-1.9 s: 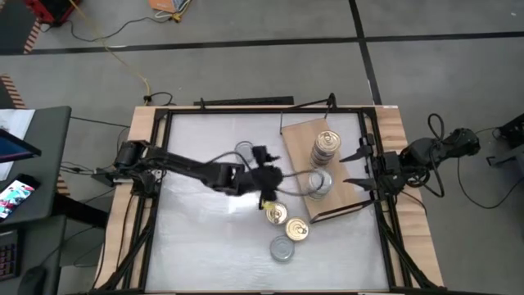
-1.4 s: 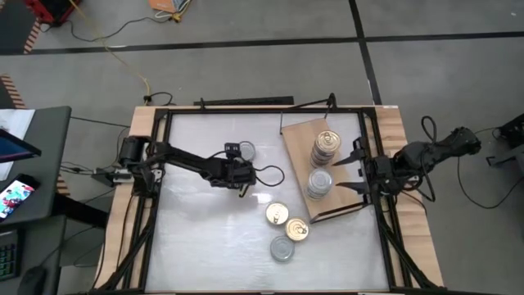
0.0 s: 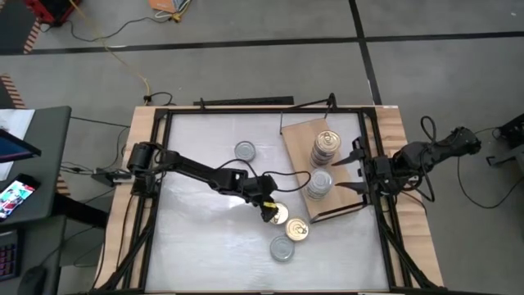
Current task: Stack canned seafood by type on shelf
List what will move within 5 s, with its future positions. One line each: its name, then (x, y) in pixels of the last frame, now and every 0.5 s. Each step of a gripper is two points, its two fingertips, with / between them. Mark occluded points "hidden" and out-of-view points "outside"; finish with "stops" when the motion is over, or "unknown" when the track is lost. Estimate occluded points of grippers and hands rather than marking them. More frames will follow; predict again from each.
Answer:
gold pull-tab can: (277, 214) (277, 213) (271, 197) (271, 195) (271, 196) (271, 196) (271, 197) hidden hidden hidden hidden
robot's left gripper: (274, 202)/(278, 209) (273, 202)/(274, 204) (267, 192)/(267, 192) (263, 177)/(264, 179) (274, 188)/(270, 202) (276, 205)/(263, 210) (277, 203)/(264, 202) (282, 200)/(268, 200) (280, 194)/(267, 197) (274, 194)/(264, 200) (272, 190)/(264, 198)
robot's right gripper: (337, 184)/(333, 165) (337, 184)/(333, 165) (337, 184)/(333, 165) (336, 184)/(333, 165) (336, 185)/(332, 166) (334, 187)/(330, 168) (332, 189)/(328, 171) (332, 195)/(326, 177) stops

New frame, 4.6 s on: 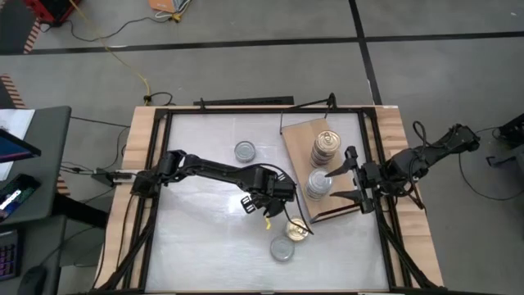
gold pull-tab can: hidden hidden hidden (297, 152) (311, 146) (325, 140) (331, 135) stops
robot's left gripper: (274, 194)/(265, 200) (272, 186)/(264, 193) (272, 170)/(266, 178) (292, 142)/(293, 153) (311, 124)/(316, 129) (319, 130)/(324, 134) (322, 131)/(327, 136) (324, 132)/(330, 135) (323, 137)/(329, 140) (322, 136)/(330, 141) (318, 133)/(326, 139)
robot's right gripper: (332, 194)/(327, 176) (332, 194)/(327, 176) (339, 190)/(334, 172) (343, 188)/(338, 170) (345, 185)/(340, 167) stops

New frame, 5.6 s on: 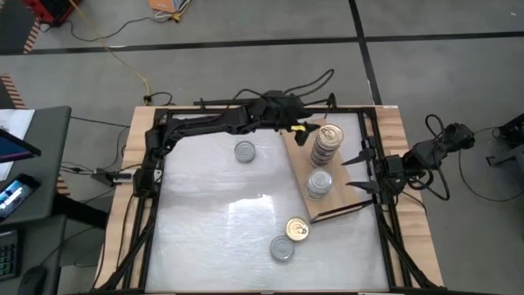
gold pull-tab can: (296, 229) (296, 229) (296, 229) (296, 229) (292, 223) (283, 209) (284, 200) (282, 199) (282, 200) (273, 195) (266, 191)
robot's left gripper: (314, 116)/(320, 127) (307, 161)/(306, 174) (293, 202)/(290, 214) (295, 215)/(292, 226) (290, 208)/(289, 220) (270, 194)/(269, 204) (278, 195)/(280, 207) (278, 191)/(286, 208) (280, 188)/(290, 203) (264, 182)/(273, 198) (260, 175)/(262, 192)
robot's right gripper: (347, 184)/(343, 165) (346, 186)/(341, 167) (342, 183)/(338, 166) (332, 172)/(331, 155) stops

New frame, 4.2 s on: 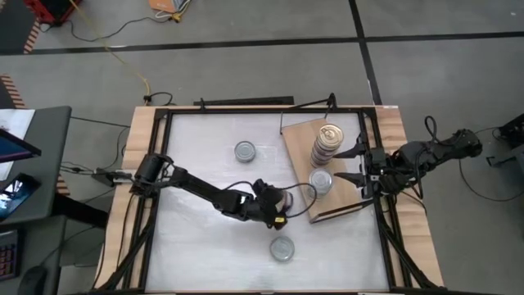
gold pull-tab can: (282, 201) (267, 192) (265, 191) (255, 188) (254, 189) (253, 190) (251, 187) (247, 181) (244, 175) (246, 174) (245, 170)
robot's left gripper: (280, 191)/(289, 206) (258, 175)/(264, 192) (254, 174)/(257, 191) (244, 174)/(249, 189) (246, 177)/(251, 186) (245, 180)/(249, 185) (241, 178)/(241, 178) (235, 165)/(235, 166) (244, 180)/(250, 189) (241, 174)/(251, 185) (238, 168)/(250, 177)

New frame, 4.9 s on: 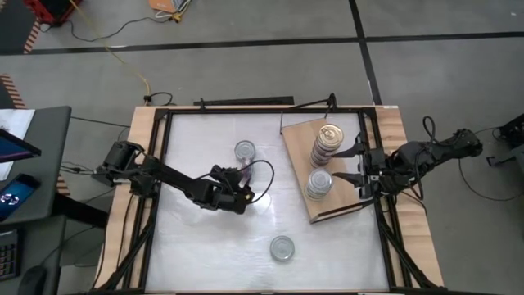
gold pull-tab can: (245, 170) (244, 170) (242, 168) (238, 164) (234, 161) (231, 158) (229, 156) (227, 154) hidden hidden hidden
robot's left gripper: (239, 169)/(251, 178) (239, 168)/(251, 177) (245, 168)/(258, 176) (236, 167)/(249, 174) (229, 162)/(243, 168) (228, 167)/(241, 173) (228, 167)/(240, 175) (235, 163)/(234, 178) (234, 153)/(227, 166) (233, 154)/(223, 165) (234, 151)/(225, 160)
robot's right gripper: (333, 173)/(332, 156) (334, 172)/(333, 154) (334, 172)/(333, 153) (334, 172)/(333, 154) (334, 172)/(333, 154) (334, 172)/(333, 154) (334, 173)/(333, 155) (332, 171)/(331, 154) (316, 178)/(316, 162) stops

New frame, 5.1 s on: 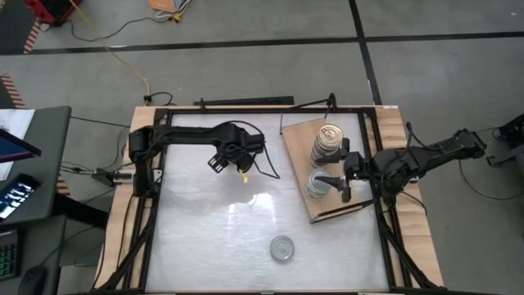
gold pull-tab can: hidden hidden hidden hidden hidden (257, 158) (284, 151) (308, 136) (314, 132) (315, 135) (317, 135)
robot's left gripper: (233, 149)/(224, 158) (234, 154)/(221, 163) (232, 150)/(218, 158) (231, 148)/(219, 154) (229, 142)/(222, 149) (250, 153)/(249, 161) (286, 146)/(285, 154) (307, 128)/(305, 138) (311, 120)/(310, 132) (313, 128)/(310, 140) (313, 127)/(310, 142)
robot's right gripper: (316, 177)/(316, 161) (317, 181)/(316, 165) (317, 180)/(317, 164) (317, 180)/(317, 164) (319, 181)/(318, 164) (333, 178)/(332, 161) (331, 170)/(332, 155) (325, 158)/(328, 139) (320, 148)/(326, 125) (314, 143)/(319, 126) (315, 142)/(319, 129)

